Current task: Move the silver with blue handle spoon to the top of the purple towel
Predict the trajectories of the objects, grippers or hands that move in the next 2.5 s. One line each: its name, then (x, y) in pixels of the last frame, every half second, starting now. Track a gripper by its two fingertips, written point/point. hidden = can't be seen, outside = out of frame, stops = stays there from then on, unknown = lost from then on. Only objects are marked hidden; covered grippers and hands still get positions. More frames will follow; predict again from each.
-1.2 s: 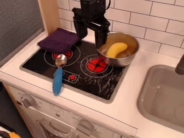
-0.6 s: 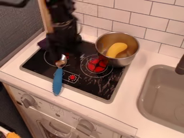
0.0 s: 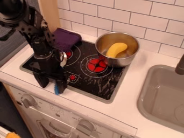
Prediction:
silver spoon with blue handle: (59, 74) (58, 72) (56, 56) (52, 41) (57, 40) (62, 41)
purple towel: (60, 41) (60, 41) (60, 41) (60, 41) (62, 40) (64, 40)
black robot gripper: (43, 87)/(61, 93) (46, 88)/(58, 93) (42, 72)/(52, 76) (39, 54)/(48, 57) (46, 51)/(55, 54) (52, 51)/(62, 54)

